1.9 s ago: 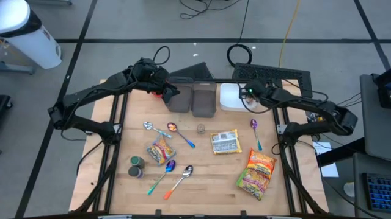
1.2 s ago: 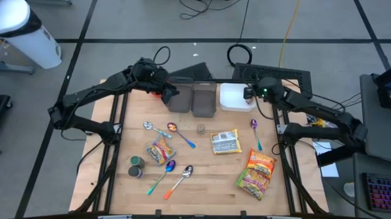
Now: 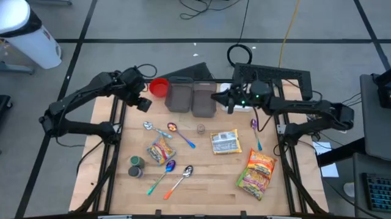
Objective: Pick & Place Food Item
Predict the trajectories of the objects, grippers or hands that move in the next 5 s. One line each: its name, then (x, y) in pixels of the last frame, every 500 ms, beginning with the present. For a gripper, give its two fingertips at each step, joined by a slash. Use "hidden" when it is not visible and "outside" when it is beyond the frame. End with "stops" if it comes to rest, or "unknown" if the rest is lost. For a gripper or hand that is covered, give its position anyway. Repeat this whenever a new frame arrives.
silver spoon with pale blue handle: (157, 130) (157, 130) (157, 130) (157, 130) (157, 130) (159, 129) (160, 114) (160, 92) (166, 82) (182, 84) (195, 87)
robot's left gripper: (142, 106)/(148, 108) (142, 122)/(148, 123) (141, 125)/(147, 125) (143, 122)/(148, 122) (144, 125)/(149, 125) (147, 125)/(147, 125) (148, 110)/(148, 110) (140, 82)/(140, 82) (152, 70)/(152, 70) (169, 67)/(169, 67) (185, 73)/(185, 73)
robot's right gripper: (210, 97)/(211, 96) (207, 103)/(207, 102) (207, 104)/(207, 103) (207, 104)/(207, 103) (208, 102)/(207, 101) (208, 100)/(208, 99) (208, 100)/(208, 99) (209, 93)/(209, 92) (206, 82)/(206, 80) (205, 83)/(207, 78) (197, 91)/(199, 86)

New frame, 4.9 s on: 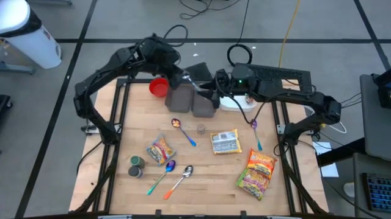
silver spoon with pale blue handle: (195, 85) (195, 95) (197, 98) (198, 99) (198, 99) (199, 97) (200, 93) (207, 79) (209, 67) stops
robot's left gripper: (183, 71)/(183, 72) (187, 81)/(188, 81) (190, 84)/(190, 84) (191, 84)/(191, 84) (191, 83)/(191, 84) (190, 80)/(191, 84) (187, 67)/(190, 75) (170, 56)/(174, 63) (195, 66)/(197, 73) (207, 65)/(208, 71) (207, 65)/(208, 71)
robot's right gripper: (198, 92)/(200, 87) (197, 83)/(199, 79) (195, 86)/(196, 82) (194, 89)/(194, 86) (194, 86)/(194, 86) (194, 85)/(194, 85) (195, 80)/(195, 80) (205, 62)/(205, 62) (211, 50)/(211, 50) stops

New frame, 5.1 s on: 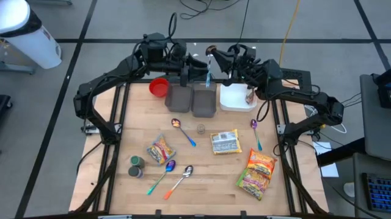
silver spoon with pale blue handle: (210, 66) (206, 70) (206, 68) (206, 66) (206, 65) (194, 62) (175, 60) (179, 72) (183, 83) (181, 87) (179, 84)
robot's left gripper: (207, 65)/(208, 71) (210, 69)/(211, 75) (209, 69)/(210, 74) (208, 68)/(209, 70) (208, 69)/(209, 69) (196, 63)/(196, 63) (175, 64)/(176, 65) (180, 79)/(180, 80) (183, 89)/(183, 89) (181, 91)/(182, 91) (179, 88)/(180, 88)
robot's right gripper: (213, 51)/(213, 51) (209, 55)/(209, 55) (210, 53)/(210, 53) (210, 51)/(210, 51) (209, 52)/(210, 51) (221, 44)/(223, 38) (232, 52)/(235, 47) (239, 67)/(241, 64) (239, 68)/(241, 65) stops

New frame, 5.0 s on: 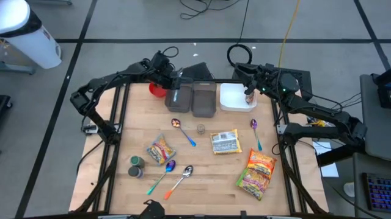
silver spoon with pale blue handle: (178, 84) (177, 88) (178, 91) (179, 94) stops
robot's left gripper: (179, 88)/(179, 88) (178, 91)/(179, 91) (177, 95)/(178, 95) (177, 98)/(178, 98) (178, 97)/(179, 97) (179, 96)/(180, 96) (178, 99)/(179, 99) (178, 100)/(179, 101) (178, 100)/(180, 101) (181, 92)/(183, 93) (177, 77)/(178, 79)

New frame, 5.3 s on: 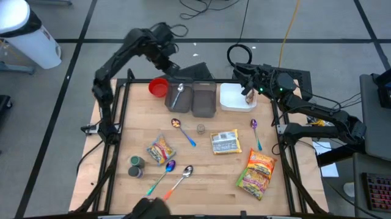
robot's left gripper: (170, 72)/(172, 74) (159, 64)/(161, 65) (158, 90)/(159, 91) (172, 110)/(173, 110) (181, 105)/(178, 104) (179, 101)/(174, 101) (174, 130)/(175, 130) (157, 142)/(161, 144) (158, 131)/(163, 133) (164, 133)/(169, 136) (164, 133)/(169, 136)
robot's right gripper: (234, 69)/(236, 66) (234, 70)/(236, 67) (232, 72)/(235, 70) (231, 76)/(232, 73) (226, 86)/(228, 84) (225, 91)/(226, 88) (225, 91)/(226, 88) (224, 98)/(225, 95) (223, 98)/(224, 95) (220, 100)/(221, 97) (219, 100)/(221, 97)

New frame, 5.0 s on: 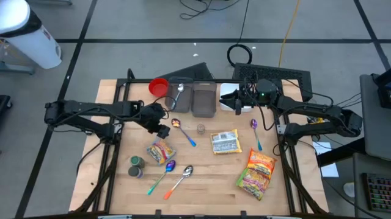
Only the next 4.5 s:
yellow noodle packet: (225, 142) (225, 142) (225, 142) (225, 142) (225, 142) (225, 142) (225, 142) (225, 140) (231, 134) (231, 131)
robot's left gripper: (164, 133)/(169, 136) (173, 128)/(177, 131) (174, 127)/(178, 130) (175, 126)/(178, 130) (175, 127)/(177, 131) (175, 126)/(177, 131) (175, 126)/(177, 131) (175, 126)/(177, 130) (180, 122)/(182, 126) (183, 112)/(184, 117)
robot's right gripper: (219, 100)/(221, 97) (220, 109)/(220, 105) (231, 123)/(233, 122) (236, 134)/(240, 133) (238, 146)/(242, 146) (238, 147)/(242, 146) (239, 148)/(240, 148) (235, 145)/(235, 145) (239, 131)/(239, 131) (234, 123)/(234, 123)

